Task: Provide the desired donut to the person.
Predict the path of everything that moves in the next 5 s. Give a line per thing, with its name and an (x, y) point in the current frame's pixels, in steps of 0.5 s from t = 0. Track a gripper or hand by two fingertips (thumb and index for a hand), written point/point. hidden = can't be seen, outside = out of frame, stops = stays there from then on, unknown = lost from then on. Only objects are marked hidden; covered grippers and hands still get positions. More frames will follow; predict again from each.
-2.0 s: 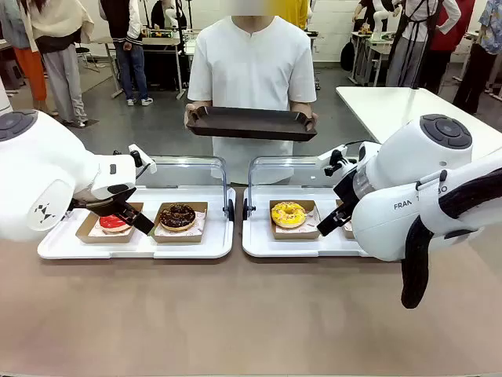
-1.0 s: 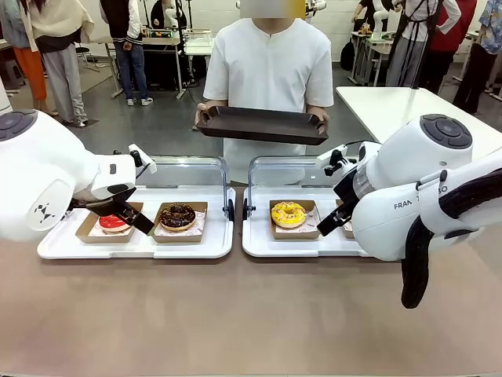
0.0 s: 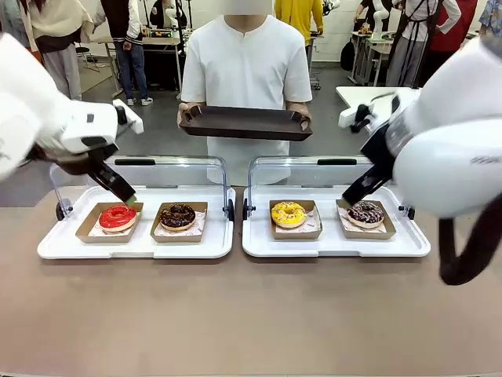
hand on the left: (188, 108)/(184, 124) (188, 107)/(184, 123) (190, 106)/(185, 123) (192, 106)/(186, 123) (193, 106)/(187, 123) (192, 107)/(187, 123) (192, 108)/(187, 124) (188, 104)/(182, 124) (167, 85)/(159, 111) (109, 86)/(100, 104) (96, 128)/(88, 152)
robot's left gripper: (134, 205)/(108, 185) (117, 161)/(88, 137) (116, 154)/(86, 130) (110, 146)/(90, 132) (59, 109)/(70, 116) (40, 104)/(62, 110) (36, 123)/(57, 117) (35, 138)/(55, 128) stops
robot's right gripper: (372, 186)/(344, 206) (407, 140)/(373, 163) (408, 136)/(373, 160) (407, 129)/(388, 145) (442, 105)/(465, 106) (460, 108)/(490, 104) (474, 115)/outside (473, 120)/(500, 121) stops

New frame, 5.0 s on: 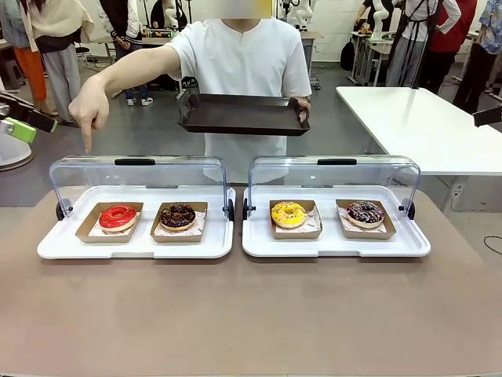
hand on the left: (96, 128)/(88, 152) (95, 128)/(91, 152) (94, 131)/(93, 155) (97, 131)/(96, 155) (100, 130)/(100, 153) (107, 128)/(106, 151) (108, 128)/(106, 151) (106, 129)/(103, 153) (104, 130)/(100, 154) stops
robot's left gripper: (35, 139)/(55, 129) (35, 139)/(55, 129) (35, 142)/(55, 131) outside/(31, 191) (33, 236)/(58, 206) (66, 251)/(82, 222) (70, 246)/(84, 218) (70, 246)/(84, 218) (70, 251)/(85, 224) (74, 252)/(87, 227) (75, 252)/(88, 228)

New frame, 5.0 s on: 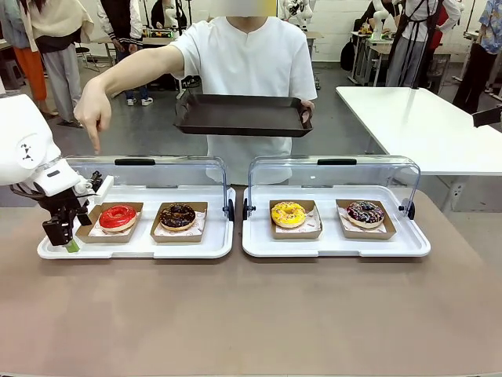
red donut in cardboard box: (111, 222) (111, 222) (111, 222) (111, 222) (111, 222) (110, 220) (104, 220) (80, 195) (67, 156) (65, 146) (65, 147)
black serving tray: (244, 115) (243, 115) (243, 115) (243, 116) (245, 117) (243, 120) (246, 123) (246, 122) (238, 120) (234, 123) (232, 143)
hand on the left: (101, 130)/(97, 154) (102, 130)/(98, 155) (102, 130)/(98, 155) (105, 129)/(100, 151) (117, 121)/(109, 133) (171, 108)/(164, 125) (195, 108)/(185, 123) (195, 109)/(185, 122) (187, 108)/(177, 122) (179, 109)/(167, 124) (174, 124)/(160, 143)
hand on the right: (302, 103)/(305, 121) (302, 102)/(305, 121) (301, 103)/(304, 121) (302, 102)/(305, 121) (304, 103)/(307, 121) (303, 105)/(306, 123) (307, 108)/(311, 126) (306, 109)/(310, 127) (297, 108)/(303, 125) (297, 109)/(304, 127) (299, 126)/(308, 148)
robot's left gripper: (75, 252)/(88, 228) (78, 252)/(91, 227) (82, 250)/(90, 233) (84, 248)/(91, 234) (88, 243)/(89, 241) (88, 240)/(88, 240) (75, 236)/(75, 236) (33, 215)/(34, 215) (24, 166)/(24, 166) stops

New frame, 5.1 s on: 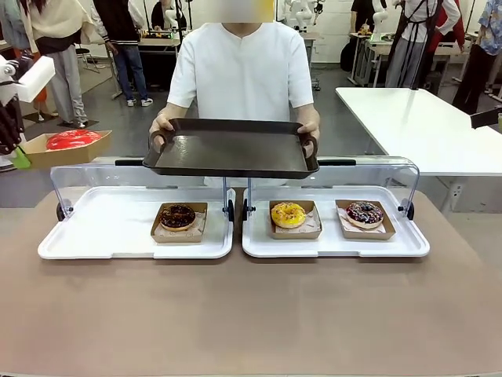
red donut in cardboard box: (65, 148) (65, 148) (86, 144) (155, 138) (191, 146) (194, 140) (196, 134) (194, 136) (193, 136) (190, 135) (188, 134)
black serving tray: (232, 148) (233, 147) (233, 146) (233, 144) (234, 142) (233, 140) (232, 139) (232, 141) (232, 141) (230, 139) (228, 138)
hand on the left: (173, 128)/(159, 148) (173, 127)/(160, 146) (174, 127)/(160, 146) (174, 125)/(161, 144) (175, 124)/(162, 142) (174, 123)/(161, 141) (173, 122)/(161, 140) (173, 123)/(161, 141) (173, 123)/(160, 141) (170, 121)/(157, 139) (168, 120)/(155, 137)
hand on the right: (299, 130)/(308, 153) (300, 128)/(309, 151) (300, 127)/(309, 150) (300, 125)/(310, 147) (300, 123)/(310, 145) (300, 122)/(309, 144) (299, 121)/(308, 143) (300, 122)/(309, 145) (300, 122)/(309, 145) (297, 121)/(306, 143) (295, 120)/(304, 142)
robot's left gripper: (25, 166)/(26, 166) (25, 166)/(26, 166) (36, 164)/(37, 163) (123, 155)/(123, 154) (167, 155)/(167, 155) (171, 144)/(171, 143) (173, 143)/(173, 143) (164, 149)/(175, 127) (164, 147)/(175, 125) (163, 146)/(174, 123) (156, 147)/(170, 126)

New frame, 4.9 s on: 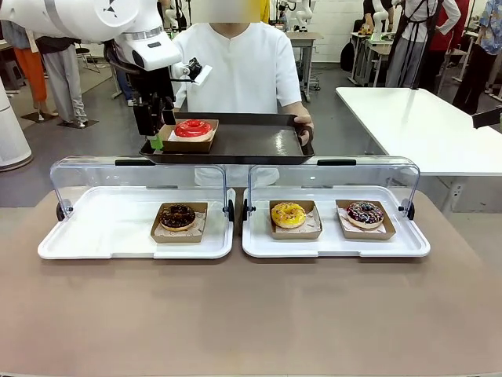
red donut in cardboard box: (188, 134) (187, 134) (187, 134) (197, 124) (206, 126) (204, 123) (203, 123) (202, 123) (199, 123) stops
black serving tray: (228, 138) (228, 138) (228, 137) (235, 128) (241, 129) (239, 127) (237, 128) (236, 128) (232, 127) stops
hand on the left: (168, 120)/(155, 137) (168, 120)/(155, 137) (168, 119)/(155, 136) (177, 113)/(167, 129) (187, 115)/(178, 130) (186, 114)/(177, 128) (186, 113)/(177, 128) (185, 112)/(176, 128) (184, 112)/(174, 128) stops
hand on the right: (295, 120)/(304, 142) (295, 119)/(304, 141) (294, 119)/(304, 141) (296, 112)/(305, 131) (295, 115)/(304, 132) (293, 115)/(302, 129) (292, 115)/(300, 130) (293, 115)/(301, 130) (295, 113)/(302, 130) (348, 98)/(354, 110) (386, 112)/(395, 126)
robot's left gripper: (159, 147)/(172, 126) (118, 148)/(140, 125) (54, 182)/(84, 153) (47, 189)/(78, 158) (47, 189)/(79, 158) (47, 172)/(73, 142) (24, 154)/(45, 120) (33, 186)/(55, 161) (37, 186)/(58, 164) stops

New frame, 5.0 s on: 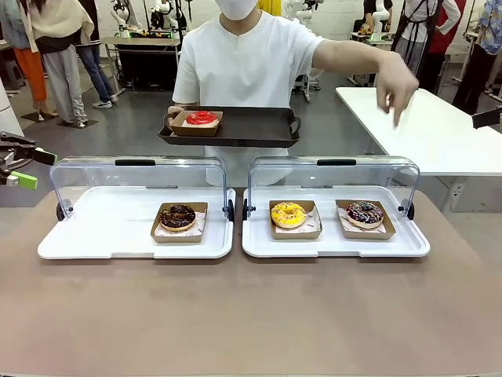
hand on the right: (386, 112)/(395, 126) (376, 127)/(381, 152) (374, 128)/(380, 155) (372, 129)/(376, 154) (369, 130)/(373, 154) (367, 130)/(371, 156) stops
robot's right gripper: (475, 122)/outside (475, 122)/outside (475, 122)/outside (472, 129)/(498, 132) (447, 179)/(466, 201) (434, 216)/(447, 244) (431, 217)/(444, 245) (429, 218)/(443, 247) (409, 232)/(425, 262) (402, 234)/(416, 263) (403, 234)/(417, 263)

